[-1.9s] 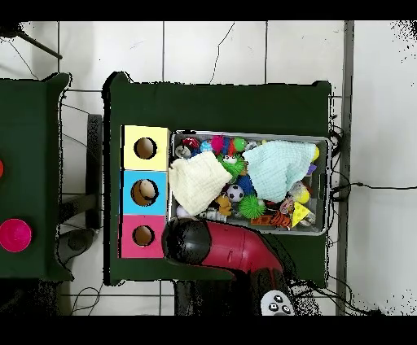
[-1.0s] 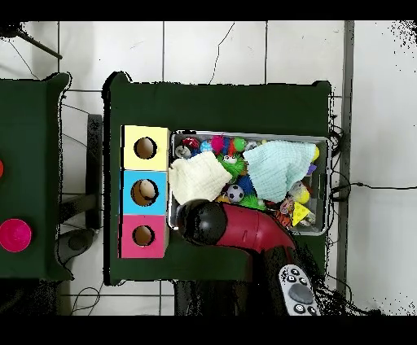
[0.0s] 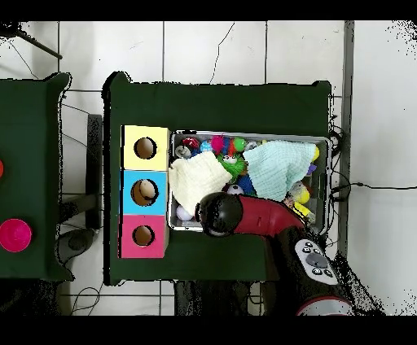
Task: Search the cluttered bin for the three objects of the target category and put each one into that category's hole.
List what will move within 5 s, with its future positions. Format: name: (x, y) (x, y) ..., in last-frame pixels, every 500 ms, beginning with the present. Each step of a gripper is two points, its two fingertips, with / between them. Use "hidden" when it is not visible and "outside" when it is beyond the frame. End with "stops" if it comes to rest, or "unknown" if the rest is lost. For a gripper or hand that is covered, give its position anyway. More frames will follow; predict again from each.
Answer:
robot gripper: (208, 202)/(208, 220) (208, 193)/(208, 212) (213, 183)/(213, 201) (224, 175)/(224, 193) (229, 167)/(229, 185) (225, 170)/(225, 188) (208, 179)/(208, 198) (191, 187)/(191, 206) (186, 188)/(186, 206) (187, 182)/(187, 200) (193, 174)/(193, 192)

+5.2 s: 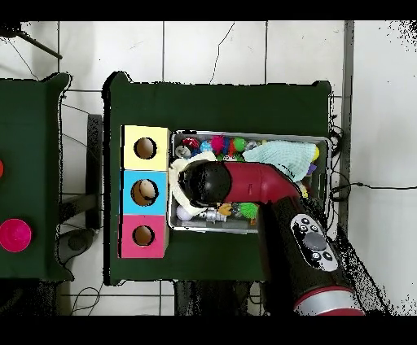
cream cloth: (199, 182) (199, 182) (199, 183) (199, 183) (199, 183) (199, 184) (207, 186) (217, 186) (230, 178) (245, 169) (259, 163)
robot gripper: (195, 171)/(195, 189) (205, 167)/(205, 186) (209, 168)/(209, 185) (207, 172)/(207, 184) (206, 177)/(206, 181) (206, 178)/(206, 182) (210, 182)/(210, 186) (226, 178)/(226, 182) (240, 169)/(240, 172) (253, 157)/(253, 161) (267, 149)/(267, 153)

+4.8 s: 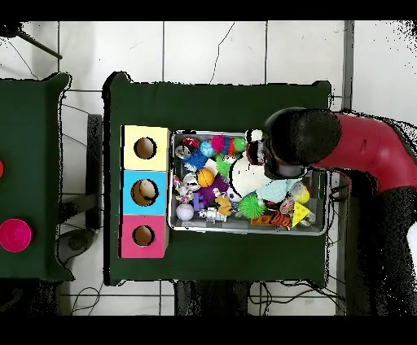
cream cloth: (255, 166) (263, 159) (266, 156) (263, 158) (261, 158) stops
robot gripper: (262, 150)/(262, 154) (274, 148)/(274, 152) (276, 151)/(276, 155) (272, 155)/(272, 160) (267, 152)/(267, 165) (261, 154)/(261, 172) (249, 164)/(249, 182) (232, 181)/(232, 199) (227, 192)/(227, 210) (226, 198)/(226, 216) (216, 204)/(216, 222)

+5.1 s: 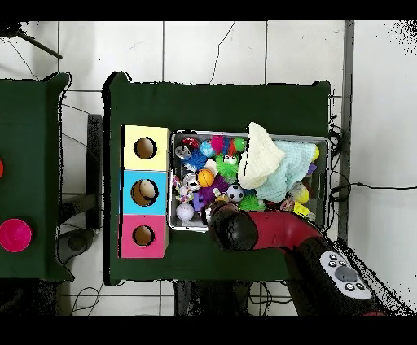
robot gripper: (213, 205)/(213, 223) (212, 212)/(212, 230) (215, 218)/(215, 235) (219, 219)/(219, 236) (220, 219)/(220, 236) (219, 217)/(219, 234) (218, 217)/(218, 234) (216, 216)/(216, 233) (214, 212)/(214, 229) (213, 205)/(213, 222) (213, 203)/(213, 220)

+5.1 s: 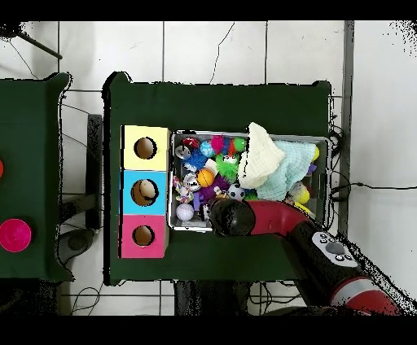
robot gripper: (213, 202)/(213, 219) (216, 204)/(216, 221) (220, 204)/(220, 221) (217, 206)/(217, 223) (217, 207)/(217, 224) (225, 206)/(225, 223) (226, 204)/(226, 221) (223, 203)/(223, 219) (219, 203)/(219, 218) (218, 207)/(218, 216) (216, 209)/(216, 217)

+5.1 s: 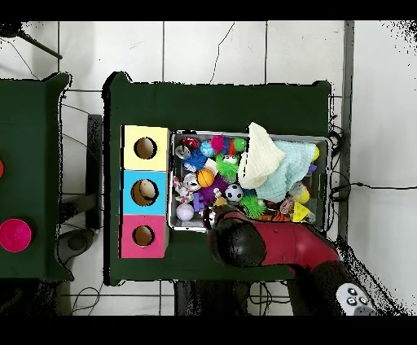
robot gripper: (216, 210)/(216, 217) (208, 211)/(208, 218) (207, 209)/(207, 225) (207, 211)/(207, 228) (208, 216)/(208, 233) (209, 217)/(209, 234) (210, 217)/(210, 234) (212, 214)/(212, 230) (215, 208)/(215, 225) (217, 204)/(217, 221) (218, 203)/(218, 220)

